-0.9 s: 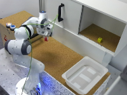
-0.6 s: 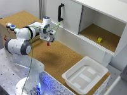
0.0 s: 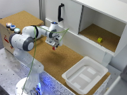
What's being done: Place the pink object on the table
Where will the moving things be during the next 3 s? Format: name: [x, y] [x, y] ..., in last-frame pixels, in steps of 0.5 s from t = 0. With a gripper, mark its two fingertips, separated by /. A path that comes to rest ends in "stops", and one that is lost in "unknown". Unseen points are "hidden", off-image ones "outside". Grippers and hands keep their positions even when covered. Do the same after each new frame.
small pinkish-red block: [54, 48] [56, 50] [58, 52] [58, 53] stops
gripper: [56, 46]/[54, 45] [58, 48]/[56, 47] [59, 50]/[58, 48] [61, 49]/[58, 47] [60, 45]/[54, 42] [54, 40]/[49, 37] [53, 39]/[47, 36]

